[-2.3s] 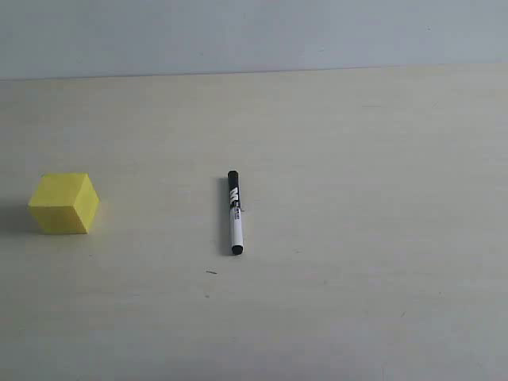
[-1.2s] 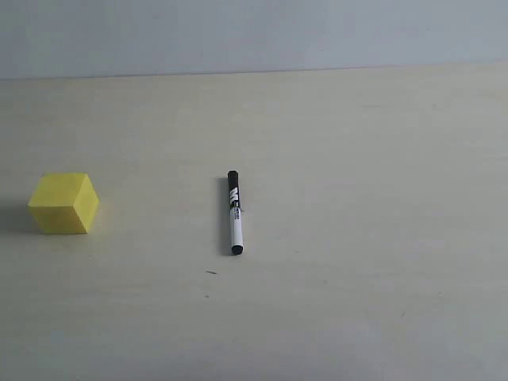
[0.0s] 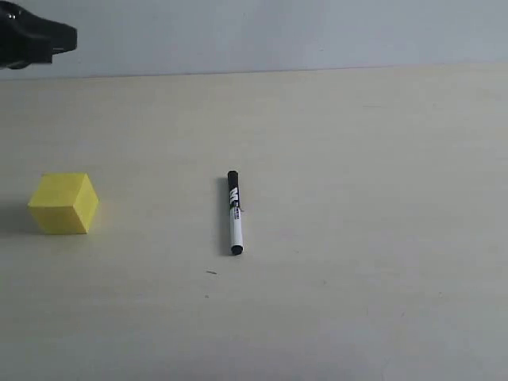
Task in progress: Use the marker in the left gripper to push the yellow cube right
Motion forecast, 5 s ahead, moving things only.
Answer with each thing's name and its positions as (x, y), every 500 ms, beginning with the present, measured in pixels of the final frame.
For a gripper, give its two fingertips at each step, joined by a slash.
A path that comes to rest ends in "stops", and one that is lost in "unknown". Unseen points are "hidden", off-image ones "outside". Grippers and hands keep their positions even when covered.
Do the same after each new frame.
black and white marker: (235, 213) (235, 213) (235, 213) (235, 213) (235, 213) (235, 213) (236, 212) (184, 192) (95, 160) hidden hidden
robot's left gripper: (71, 37)/(72, 37) outside (159, 126)/(160, 126) (234, 180)/(235, 180) (231, 202)/(232, 202) (216, 211)/(248, 215) (219, 227)/(256, 231) (229, 206)/(244, 209) (130, 174)/(147, 183) outside outside

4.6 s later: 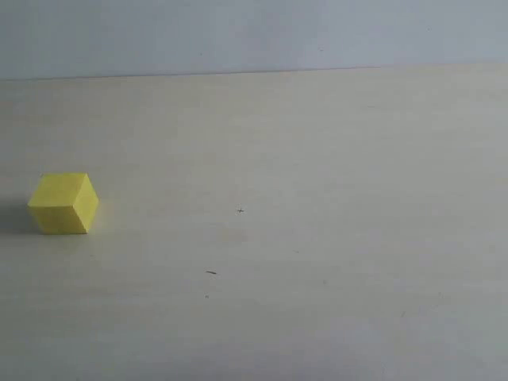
black and white marker: hidden hidden hidden (9, 191) (11, 209) (10, 217) (27, 206) (73, 197) (82, 198) (120, 212) (161, 213)
yellow cube: (63, 203) (63, 203) (63, 203) (63, 203) (63, 203) (63, 203) (133, 198) (160, 198) (198, 198) (217, 198) (234, 197)
robot's left gripper: outside outside outside outside outside outside (6, 203)/(0, 216) (46, 196)/(41, 209) (65, 197)/(61, 210) (103, 211)/(99, 225) (142, 210)/(138, 224)

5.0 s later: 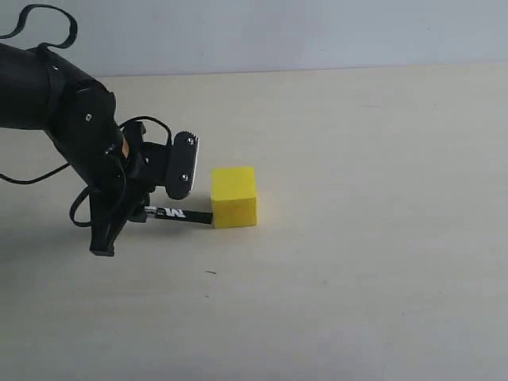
black and white marker: (161, 213) (136, 205) (110, 197) (98, 196) (110, 200) (140, 196) (173, 197) (219, 202) (223, 201) (267, 205) (272, 211)
yellow cube: (234, 197) (234, 197) (235, 197) (235, 197) (235, 197) (250, 197) (274, 199) (304, 203) (332, 203) (357, 203) (387, 202)
robot's left gripper: (142, 210)/(138, 224) (102, 202)/(100, 216) (80, 194)/(79, 208) (78, 197)/(77, 210) (76, 205)/(76, 218) (169, 205)/(168, 218) (162, 191)/(161, 204) (149, 198)/(149, 212) (193, 201)/(193, 216) (277, 200)/(277, 215) (251, 207)/(252, 222)

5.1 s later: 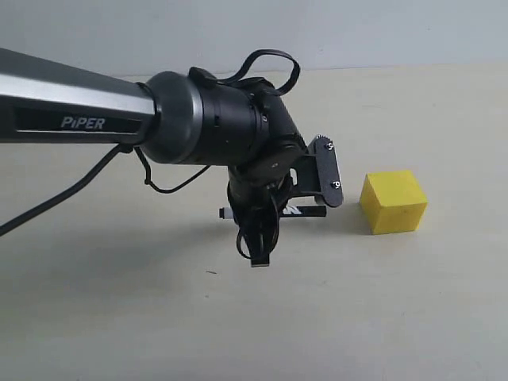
black and white marker: (273, 212) (277, 207) (283, 198) (318, 210) (326, 211) (335, 199) (331, 186) (277, 155) (255, 201) (250, 207) (245, 214)
yellow cube: (393, 202) (393, 202) (393, 202) (410, 202) (417, 202) (418, 202) (422, 202) stops
robot's left gripper: (255, 210)/(256, 224) (256, 210)/(257, 225) (264, 197)/(264, 212) (277, 198)/(278, 212) (290, 205)/(291, 219) (317, 196)/(319, 210) (322, 196)/(325, 210) (261, 139)/(274, 148) (240, 217)/(256, 218) (238, 221)/(253, 221) (240, 233)/(255, 232)

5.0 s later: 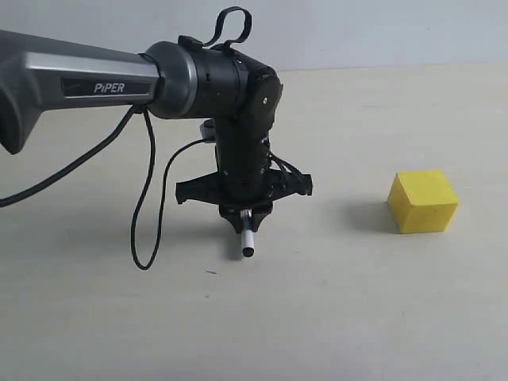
robot's left gripper: (240, 233)/(255, 232) (229, 239)/(261, 237) (235, 201)/(275, 208) (268, 119)/(269, 119) (119, 101)/(120, 101) (69, 94)/(70, 94) (68, 91)/(69, 91) outside outside outside outside

